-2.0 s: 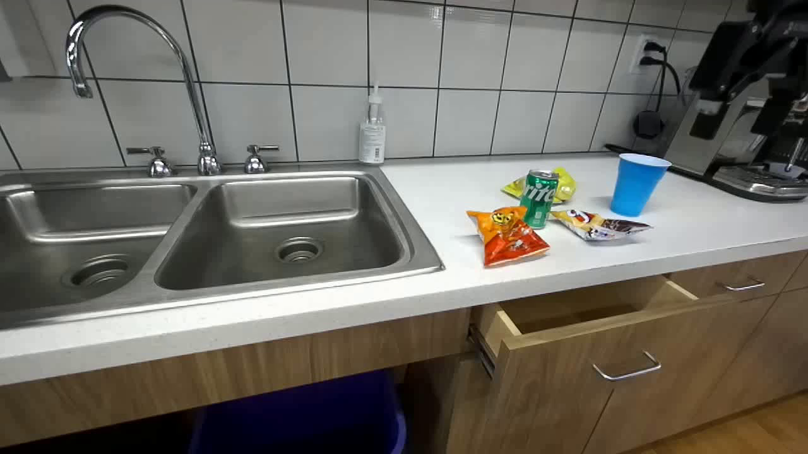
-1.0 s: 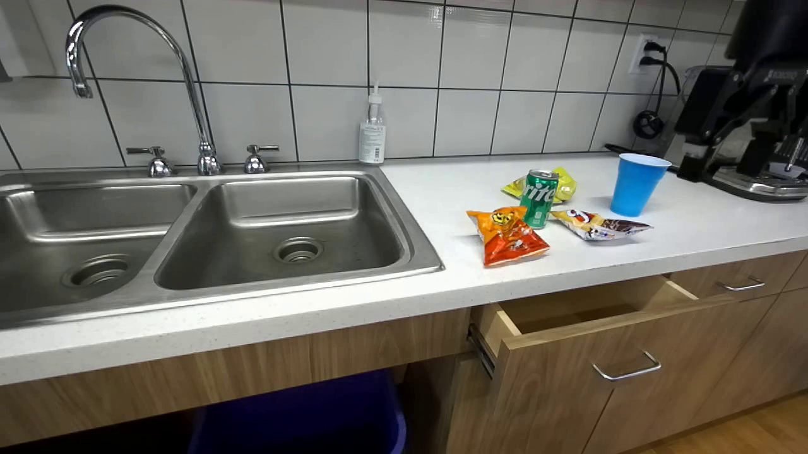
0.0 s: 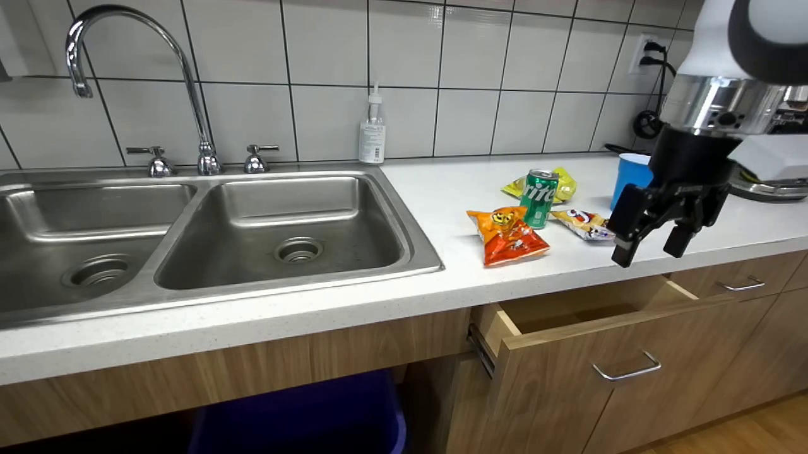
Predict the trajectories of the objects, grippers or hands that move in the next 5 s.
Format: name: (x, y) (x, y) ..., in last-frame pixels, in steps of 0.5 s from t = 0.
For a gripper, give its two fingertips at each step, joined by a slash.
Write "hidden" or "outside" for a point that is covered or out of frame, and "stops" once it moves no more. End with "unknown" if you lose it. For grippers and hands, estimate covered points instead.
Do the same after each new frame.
wooden drawer with metal handle: (591, 325) (591, 325) (591, 325) (591, 325) (591, 325) (591, 325) (591, 325) (594, 328) (602, 334) (612, 342) (627, 353)
gripper: (666, 253)/(621, 264) (638, 273)/(595, 284) (622, 283)/(580, 294) (617, 295)/(575, 306) (612, 303)/(569, 312) (609, 313)/(566, 323) (608, 313)/(566, 323) (612, 317)/(569, 327) (621, 324)/(576, 335) (639, 338)/(590, 349) (664, 359)/(611, 371)

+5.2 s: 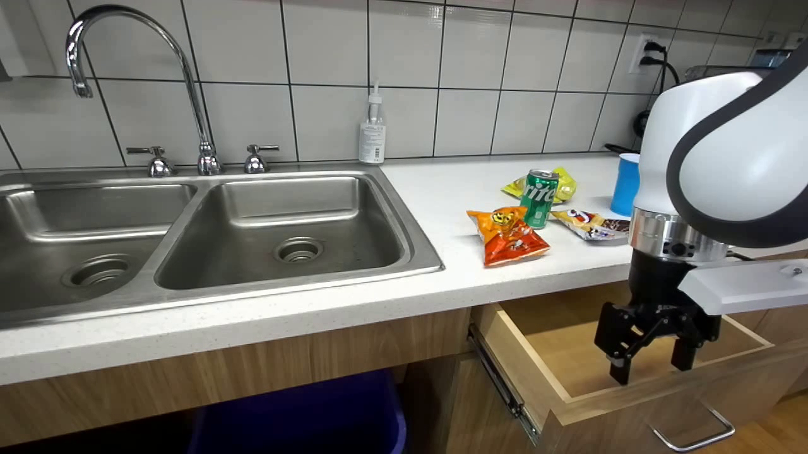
gripper: (676, 368)/(620, 381) (688, 375)/(631, 388) (706, 379)/(646, 393) (708, 356)/(648, 370) (681, 277)/(623, 287) (668, 253)/(611, 262) (664, 251)/(607, 260) (630, 220)/(576, 227) (591, 191)/(543, 197) (551, 185)/(508, 192) (520, 186)/(480, 193)

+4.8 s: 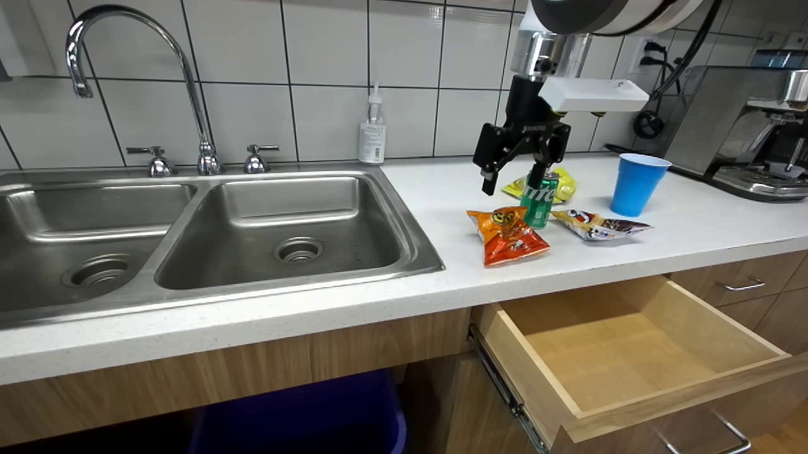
orange Cheetos bag: (508, 236) (508, 236) (508, 236) (506, 234) (504, 232) (504, 231) (505, 235) (506, 241) (516, 244) (526, 248) (539, 253)
gripper: (531, 186)/(490, 193) (510, 191)/(472, 200) (502, 203)/(465, 212) (499, 206)/(462, 216) (499, 210)/(463, 220) (502, 212)/(466, 223) (504, 214)/(471, 228) (510, 211)/(478, 226) (521, 218)/(490, 234) (528, 220)/(498, 237) (539, 224)/(510, 243)

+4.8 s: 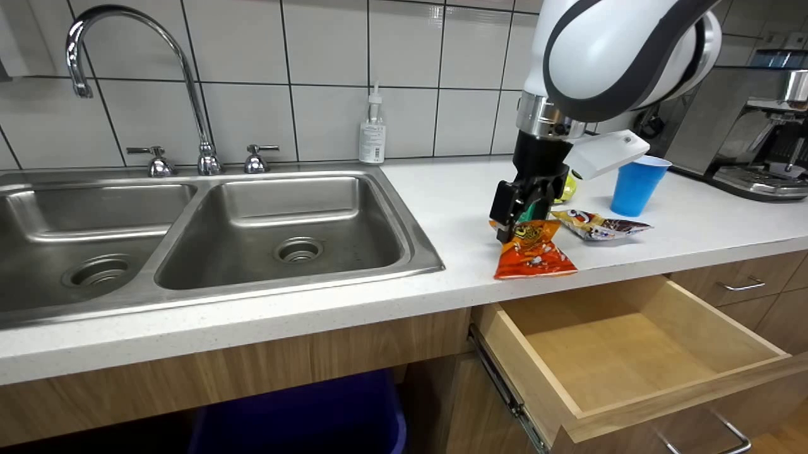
orange Cheetos bag: (533, 251) (548, 257) (561, 266) (572, 340) (578, 374) stops
gripper: (534, 222)/(504, 240) (548, 227)/(519, 247) (560, 233)/(533, 253) (572, 235)/(544, 255) (577, 233)/(549, 254) (577, 225)/(544, 241) (583, 202)/(544, 212) (590, 175)/(548, 180) (605, 160)/(559, 162) (627, 151)/(579, 150) (634, 152)/(586, 151)

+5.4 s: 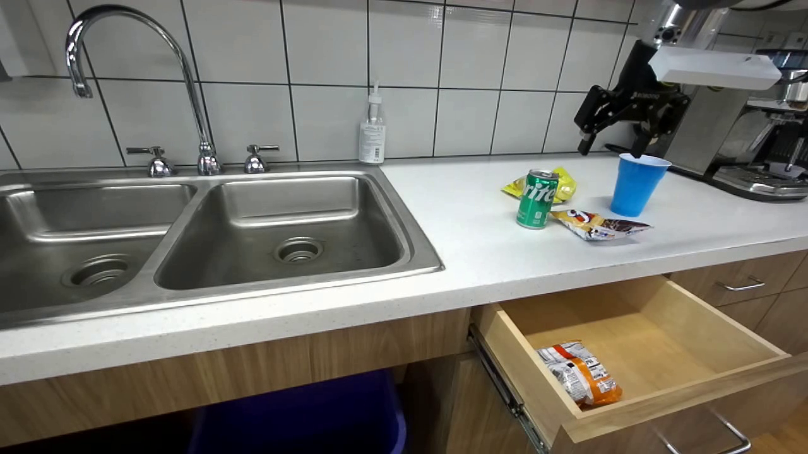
gripper: (633, 155)/(585, 154) (633, 154)/(585, 153) (628, 152)/(581, 151) (620, 154)/(575, 152) (607, 163)/(564, 162) (606, 178)/(565, 178) (606, 186)/(565, 186) (604, 194)/(564, 194) (602, 201)/(562, 202) stops

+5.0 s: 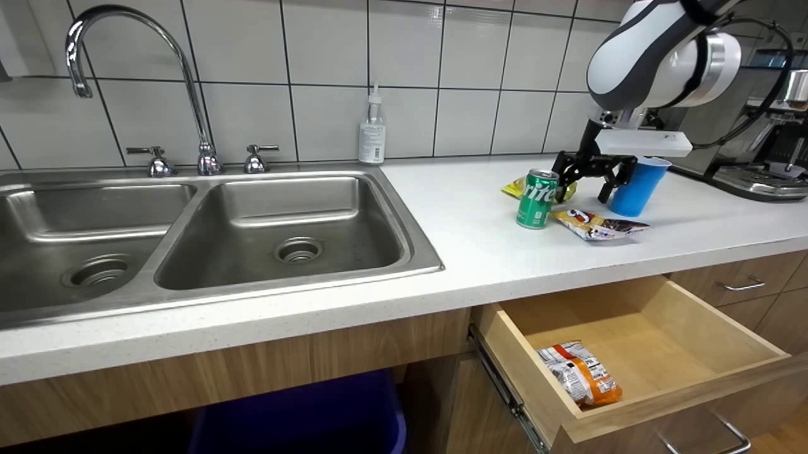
yellow and brown Fritos bag: (598, 226) (598, 226) (599, 226) (601, 227) (607, 230) (614, 233) (624, 240) (635, 247) (652, 260) (658, 279) (649, 291)
gripper: (601, 201)/(561, 202) (594, 206)/(556, 208) (593, 209)/(556, 212) (594, 213)/(558, 218) (599, 216)/(564, 220) (605, 217)/(569, 222) (613, 225)/(576, 230) (622, 232)/(584, 238) (634, 242)/(595, 248) (640, 254)/(602, 262) (643, 254)/(607, 263)

